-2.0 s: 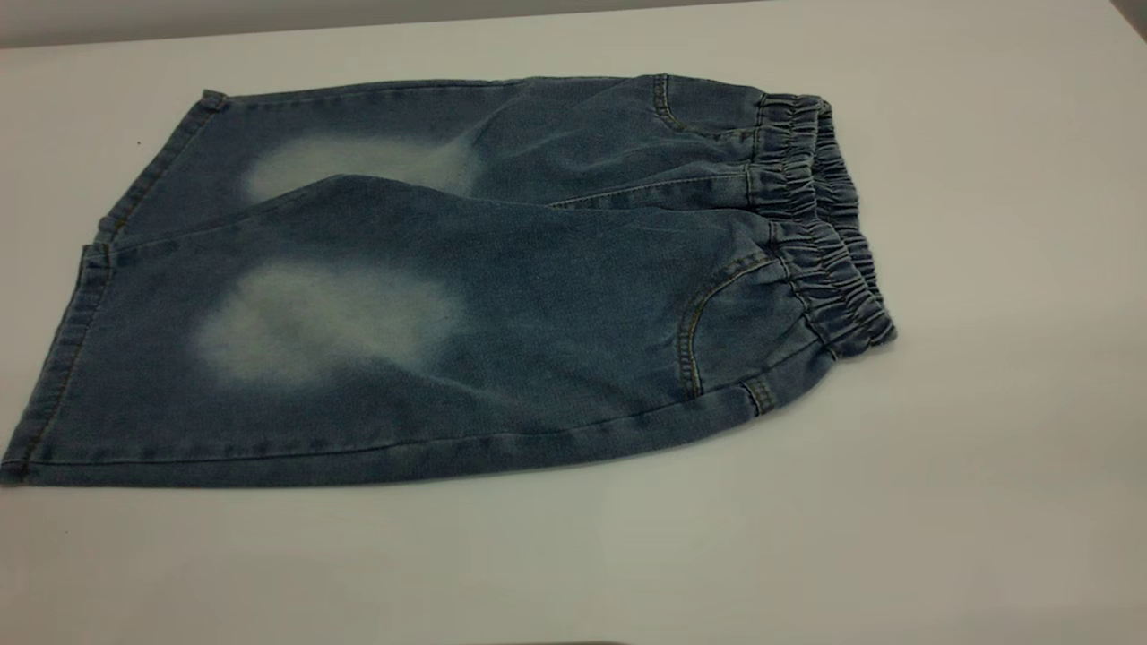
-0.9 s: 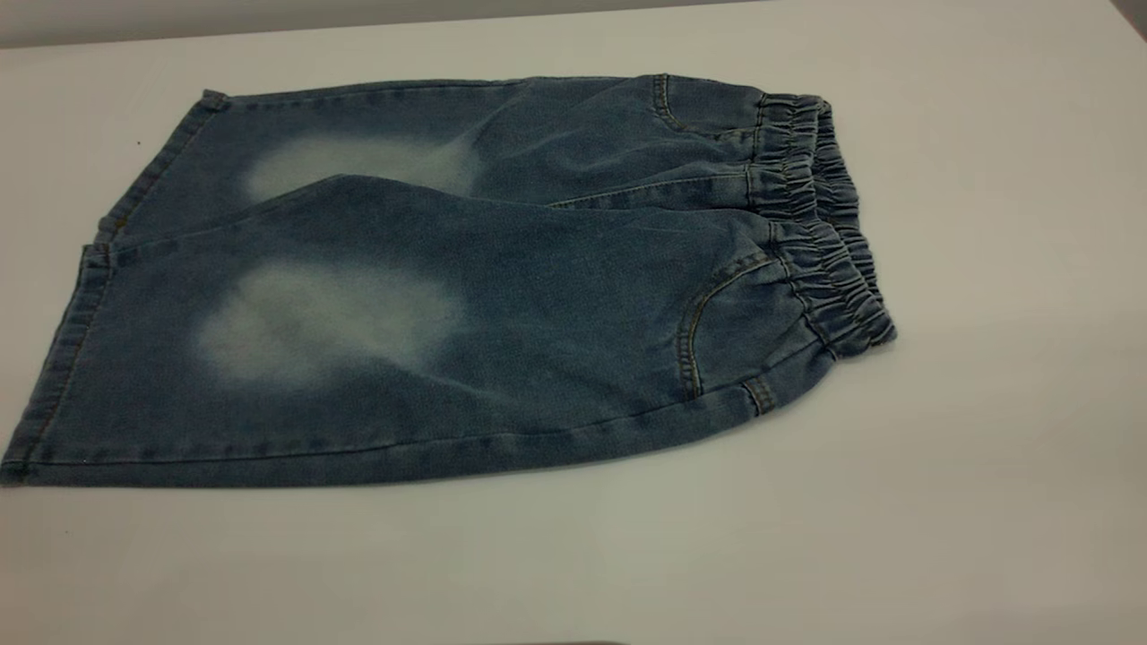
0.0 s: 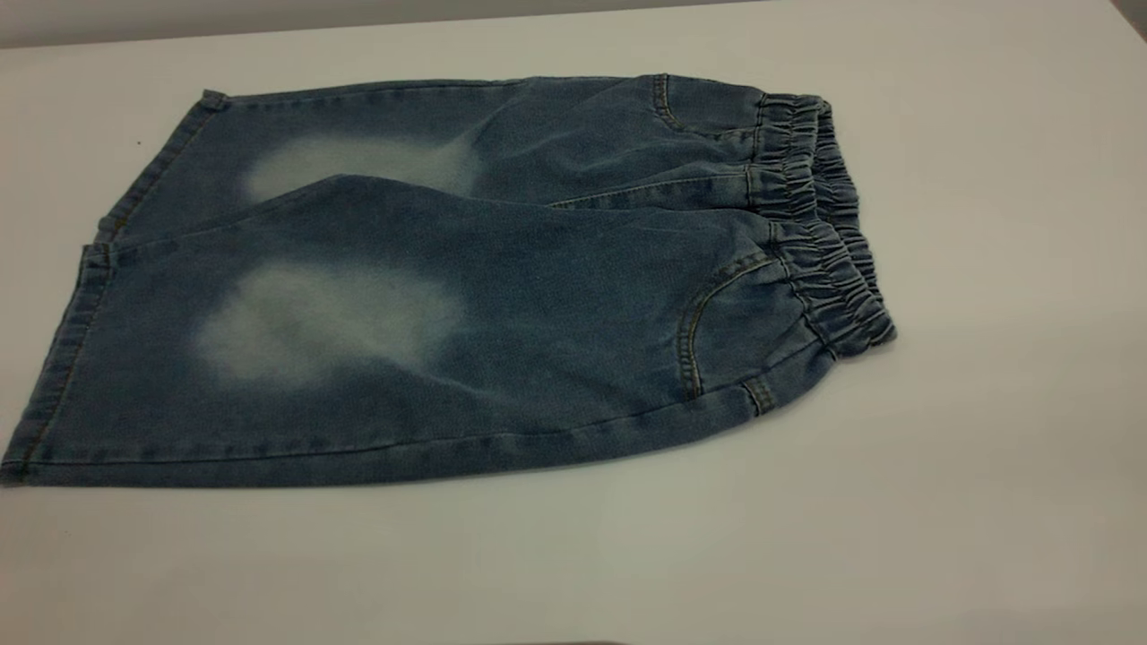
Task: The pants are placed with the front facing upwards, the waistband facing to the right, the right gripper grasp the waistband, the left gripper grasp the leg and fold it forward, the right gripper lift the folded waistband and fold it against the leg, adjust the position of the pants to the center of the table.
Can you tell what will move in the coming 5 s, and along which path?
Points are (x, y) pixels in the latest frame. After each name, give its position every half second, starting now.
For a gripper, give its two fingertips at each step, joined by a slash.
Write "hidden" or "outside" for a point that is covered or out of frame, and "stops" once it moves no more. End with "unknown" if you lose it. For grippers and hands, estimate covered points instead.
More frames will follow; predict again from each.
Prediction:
robot's left gripper: outside outside outside outside outside outside outside outside outside outside/(1, 298) outside/(39, 398)
robot's right gripper: outside outside outside (994, 59)/(1068, 127) (913, 248)/(983, 296) (858, 277)/(927, 314) (838, 293)/(904, 327) (805, 312)/(838, 327) (813, 258)/(816, 260) (816, 233)/(818, 234) (817, 239)/(819, 240)

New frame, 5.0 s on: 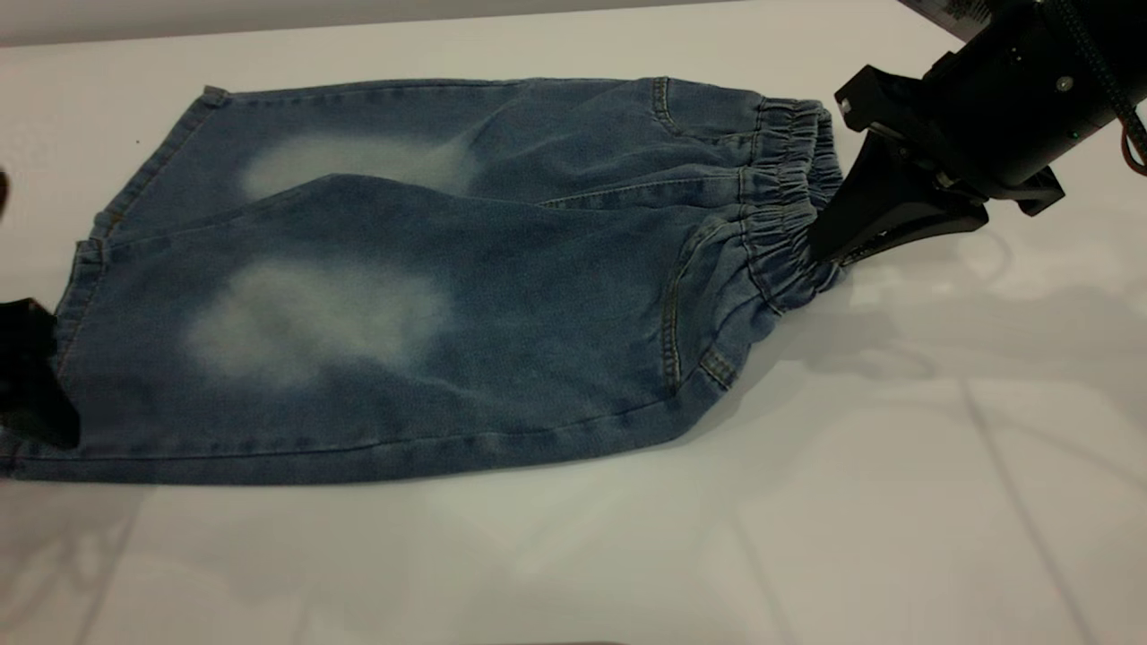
blue denim pants: (427, 278) (427, 278) (427, 278) (424, 279) (424, 281) (425, 282) (426, 284) (418, 282) (409, 277) (415, 251) (434, 206)
robot's left gripper: outside/(46, 396) outside/(62, 377) outside/(50, 417) outside/(41, 417) (9, 427)/(18, 426) (9, 426)/(17, 425) (9, 426)/(17, 425) (9, 426)/(17, 425) (9, 427)/(17, 425) outside/(8, 407) outside
robot's right gripper: (817, 240)/(819, 241) (819, 245)/(822, 246) (819, 245)/(822, 246) (819, 245)/(822, 246) (815, 246)/(819, 248) (814, 261)/(870, 282) (817, 343)/(886, 375) (763, 332)/(801, 360) (776, 277)/(784, 285) (788, 202)/(790, 204) (813, 142)/(815, 144)

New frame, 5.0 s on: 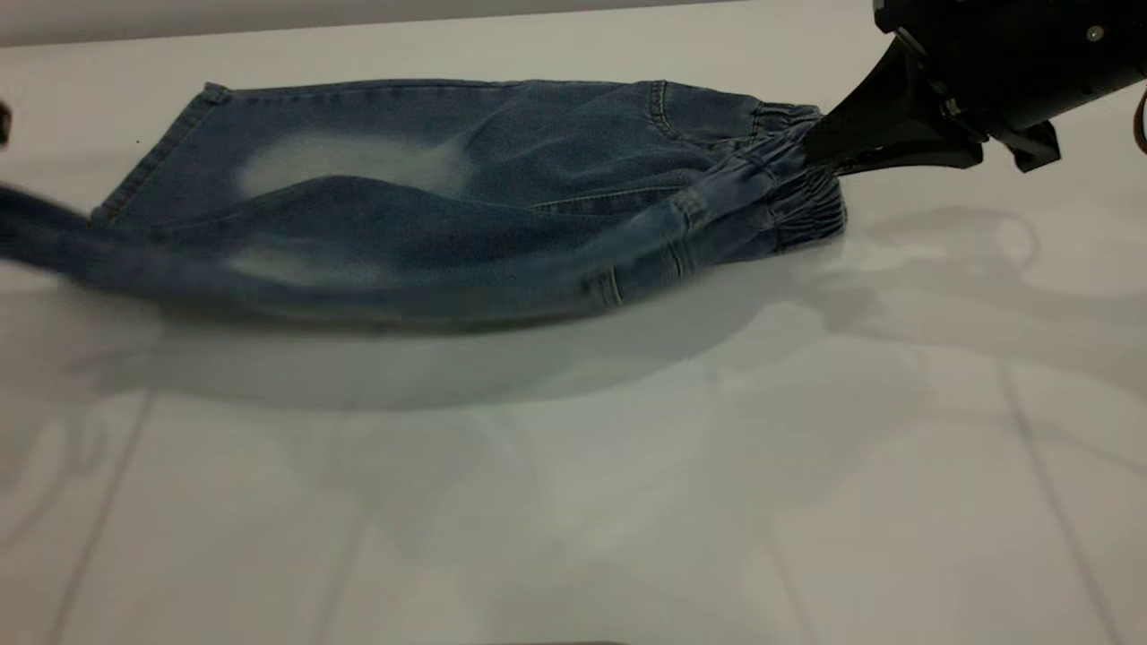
blue denim pants: (436, 202) (429, 171) (451, 156) (478, 151) (484, 150) (484, 150) (481, 150) (475, 150) (490, 146) (512, 143) (498, 143)
robot's left gripper: outside outside outside outside outside outside outside outside (423, 69)/(482, 85) (494, 119)/(553, 135) (403, 13)/(463, 28)
robot's right gripper: (816, 141)/(819, 143) (823, 38)/(825, 40) (819, 48)/(822, 49) (833, 21)/(863, 30) (836, 16)/(888, 70) (851, 125)/(897, 183) (828, 110)/(863, 169) (828, 109)/(842, 134) (867, 6)/(869, 12) outside outside

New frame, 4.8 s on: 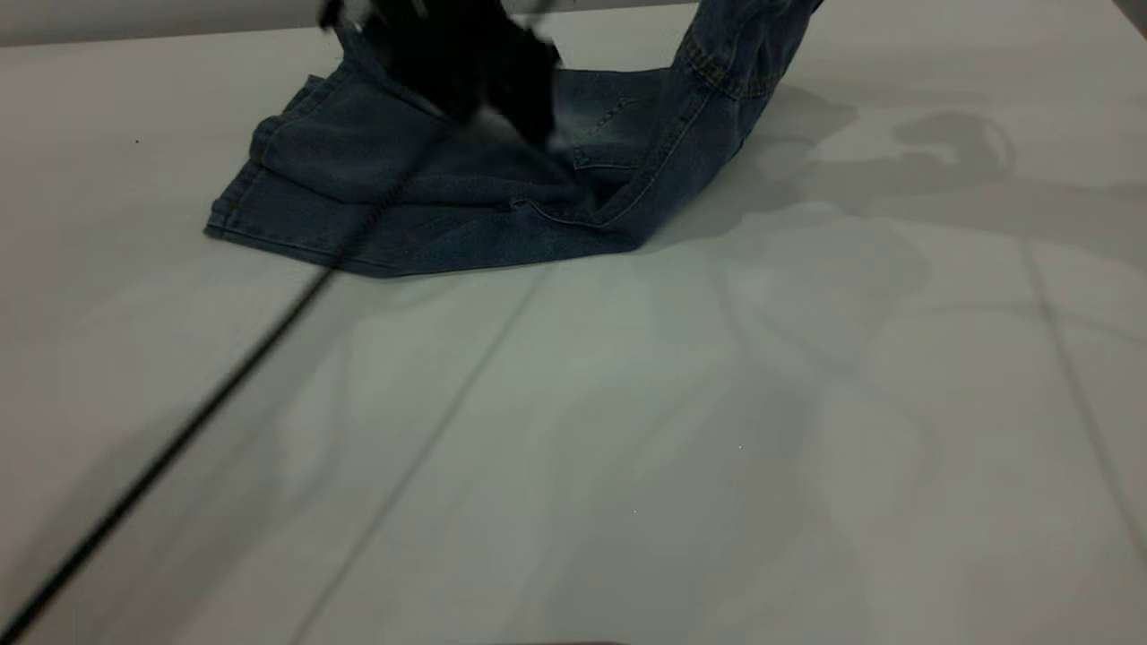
blue denim pants: (507, 143) (484, 143) (459, 143) (441, 147) (430, 153) (418, 158) (407, 158) (407, 158) (407, 158) (409, 159) (423, 156)
robot's left gripper: (484, 80)/(542, 97) (288, 54)/(346, 68) (322, 133)/(377, 147) (299, 57)/(356, 76) outside outside outside outside (387, 71)/(389, 116) (451, 141)/(473, 182) (464, 132)/(515, 164)
robot's right gripper: outside outside outside outside outside (375, 3)/(408, 16) outside/(459, 32) outside outside stops

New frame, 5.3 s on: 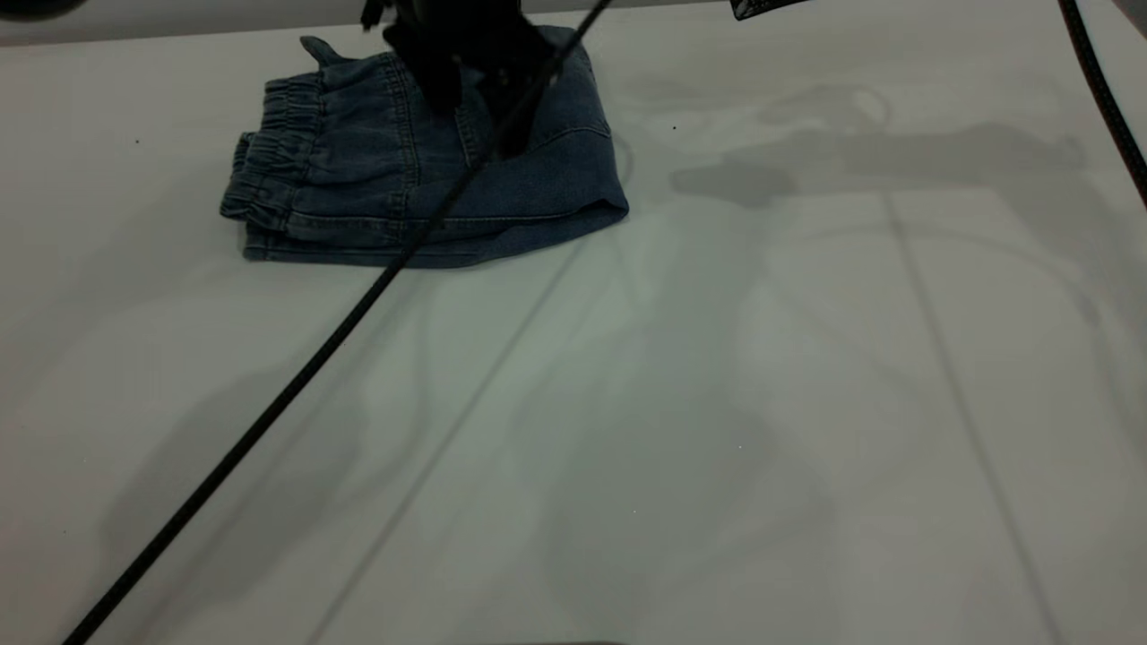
robot's left gripper: (473, 78)/(526, 109) outside outside outside outside outside outside outside outside outside outside

